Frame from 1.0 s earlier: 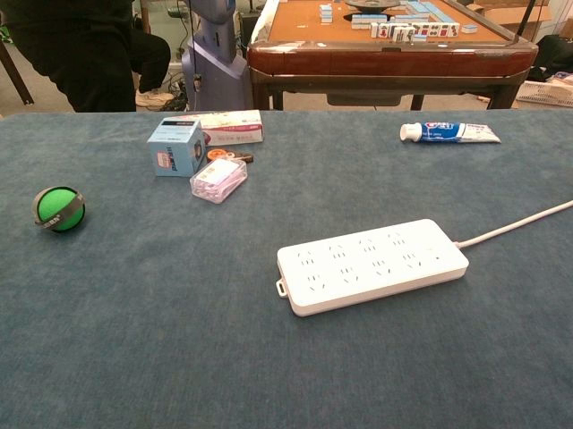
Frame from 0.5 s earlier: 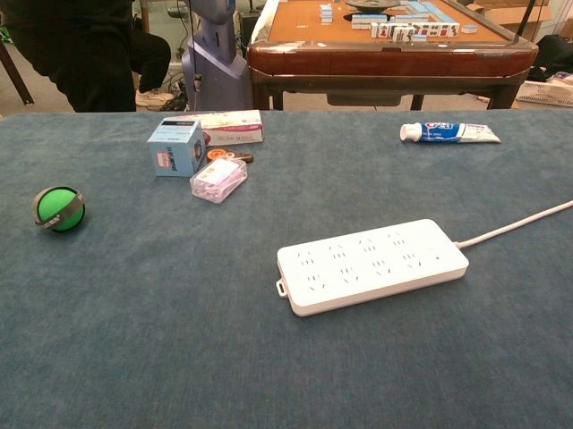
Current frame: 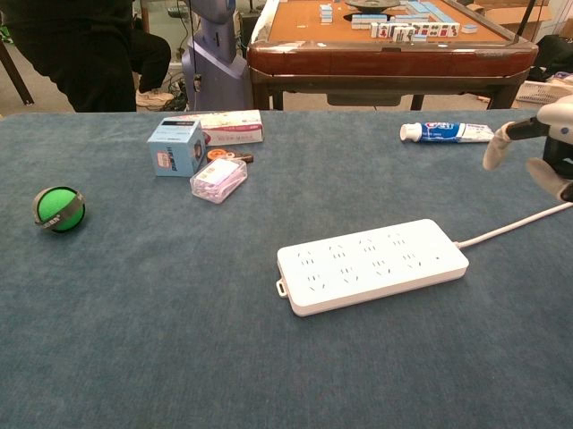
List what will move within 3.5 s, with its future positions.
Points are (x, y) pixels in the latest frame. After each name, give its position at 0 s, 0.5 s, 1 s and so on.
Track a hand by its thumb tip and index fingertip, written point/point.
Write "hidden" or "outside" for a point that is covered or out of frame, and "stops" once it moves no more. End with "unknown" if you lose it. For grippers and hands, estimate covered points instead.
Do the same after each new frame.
five-fingered robot hand: (530, 163)/(489, 166) (462, 180)/(431, 196) (454, 201)/(426, 217) (449, 216)/(424, 231) (449, 223)/(424, 239) (450, 227)/(425, 243) (470, 215)/(440, 227) (542, 162)/(497, 159)

